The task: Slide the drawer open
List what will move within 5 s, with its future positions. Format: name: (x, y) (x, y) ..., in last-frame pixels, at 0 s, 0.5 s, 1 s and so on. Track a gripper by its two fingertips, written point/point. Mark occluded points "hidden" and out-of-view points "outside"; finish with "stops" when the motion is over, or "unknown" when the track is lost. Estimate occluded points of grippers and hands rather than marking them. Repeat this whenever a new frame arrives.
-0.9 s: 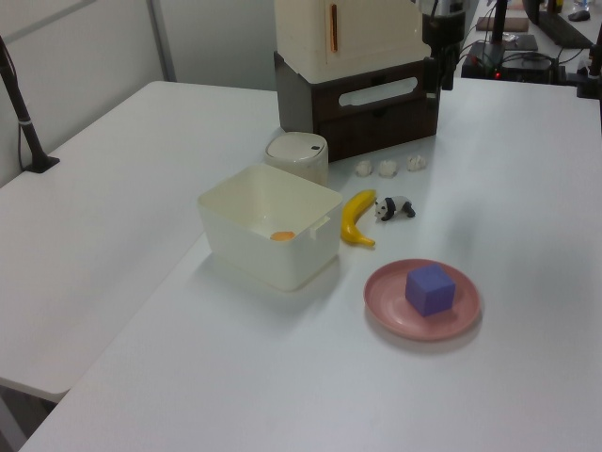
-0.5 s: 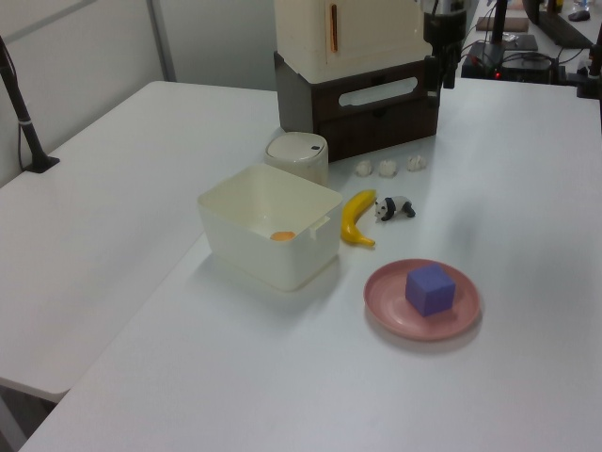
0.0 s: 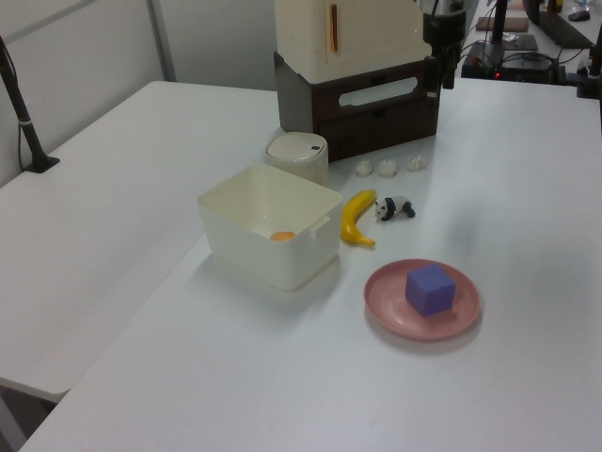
gripper: (448, 89)/(434, 107) (448, 89)/(434, 107) (447, 90)/(433, 108) (447, 87)/(434, 107) (427, 82)/(420, 106) (409, 74)/(408, 102) (394, 92)/(396, 119) (395, 86)/(397, 114) (391, 93)/(395, 117) (385, 99)/(388, 112) (394, 109)/(397, 122)

